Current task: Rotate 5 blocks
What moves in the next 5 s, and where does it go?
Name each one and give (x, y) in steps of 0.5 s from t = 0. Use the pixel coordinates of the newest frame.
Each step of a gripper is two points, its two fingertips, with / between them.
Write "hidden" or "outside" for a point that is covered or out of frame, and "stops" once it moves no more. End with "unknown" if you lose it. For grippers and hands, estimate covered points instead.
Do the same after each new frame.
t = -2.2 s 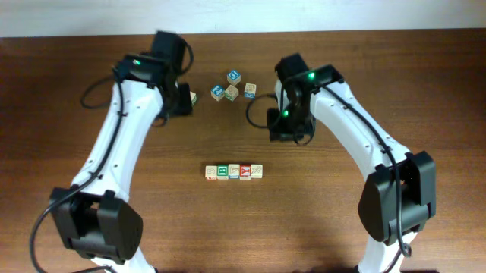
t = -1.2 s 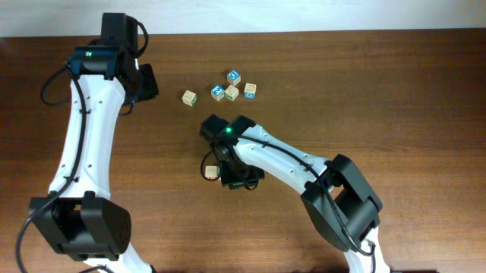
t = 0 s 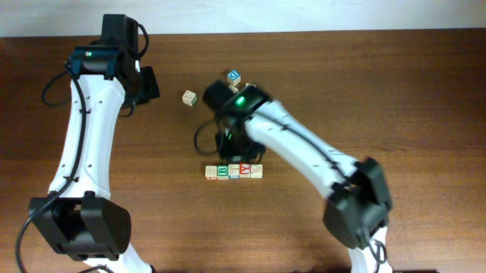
wooden block with red-edged side: (211, 172) (211, 172) (211, 172) (213, 173) (215, 172) (213, 168) (207, 166) (205, 166) stops
green B block: (222, 172) (222, 172) (222, 172) (225, 173) (227, 171) (224, 168) (218, 166) (216, 166) stops
red I block: (257, 171) (257, 171) (257, 171) (259, 171) (260, 171) (258, 170) (251, 164) (249, 165) (250, 171) stops
robot's left gripper: (142, 96)/(142, 96) (171, 143)/(171, 143) (195, 159)/(195, 159) (201, 169)/(201, 169) (207, 167)/(207, 167) (206, 164)/(206, 164) (200, 163)/(200, 163) (199, 163)/(199, 163) (198, 162)/(198, 162) (193, 162)/(193, 162) (192, 157)/(192, 157)
robot's right gripper: (234, 157)/(239, 156) (270, 161)/(271, 161) (274, 159)/(274, 159) (270, 169)/(270, 169) (267, 173)/(267, 173) (265, 170)/(265, 170) (257, 166)/(257, 166) (257, 172)/(257, 172) (257, 173)/(257, 173) stops

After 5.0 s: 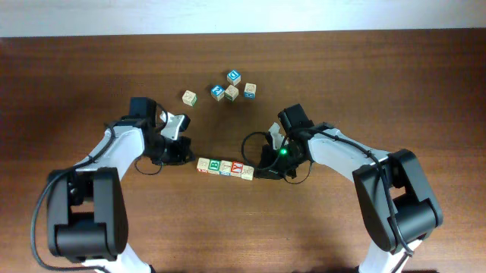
wooden block with red-edged side: (203, 165) (204, 167) (205, 169) (205, 169) (204, 170) (202, 170) (197, 169) (196, 170) (198, 172) (206, 174) (207, 174)
green B block: (214, 166) (215, 168) (216, 170) (216, 170) (215, 170) (214, 170) (207, 167) (203, 167) (201, 168) (206, 171) (207, 171)
wooden block with blue-edged side: (226, 168) (227, 169) (228, 170) (227, 171) (227, 171) (225, 169) (218, 165) (210, 164) (205, 164) stops
red Y block: (237, 169) (238, 170) (239, 171) (239, 171) (238, 171) (237, 169) (228, 163) (218, 160) (208, 160) (205, 163) (204, 163)
red I block: (248, 172) (249, 172) (250, 173) (250, 173) (249, 172) (248, 170) (240, 162) (226, 158) (212, 156) (205, 159) (203, 157)
robot's left gripper: (192, 157)/(192, 157) (196, 163)/(196, 163) (198, 164)/(198, 164) (192, 166)/(192, 166) (198, 167)/(198, 167) (196, 167)/(196, 167) (192, 168)/(192, 168) (187, 168)/(187, 168) (192, 168)/(192, 168) (199, 168)/(199, 168) (195, 166)/(195, 166)
robot's right gripper: (255, 176)/(255, 176) (255, 176)/(256, 176) (258, 174)/(258, 175) (257, 175)/(257, 175) (257, 175)/(257, 175) (255, 173)/(255, 173) (246, 161)/(246, 161) (232, 156)/(232, 156) (213, 158)/(213, 158) (208, 156)/(208, 156) (207, 155)/(207, 155)

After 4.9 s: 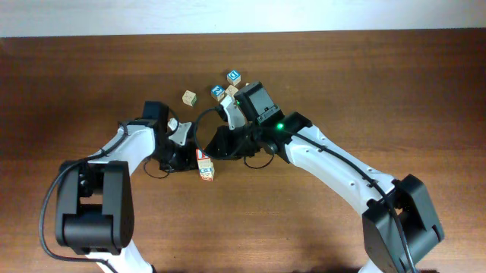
robot's left gripper: (197, 166)/(197, 166) (176, 151)/(176, 151) (171, 122)/(171, 122) (89, 89)/(137, 78) (89, 89)/(137, 78) (89, 90)/(136, 79) (89, 90)/(137, 79) (73, 101)/(124, 89) (106, 166)/(152, 165) (112, 172)/(156, 172) (112, 172)/(156, 172)
robot's right gripper: (207, 154)/(207, 154) (205, 155)/(208, 155) (203, 138)/(211, 137) (292, 74)/(343, 66) (339, 58)/(392, 50) (345, 165)/(388, 159) (339, 169)/(379, 163) stops

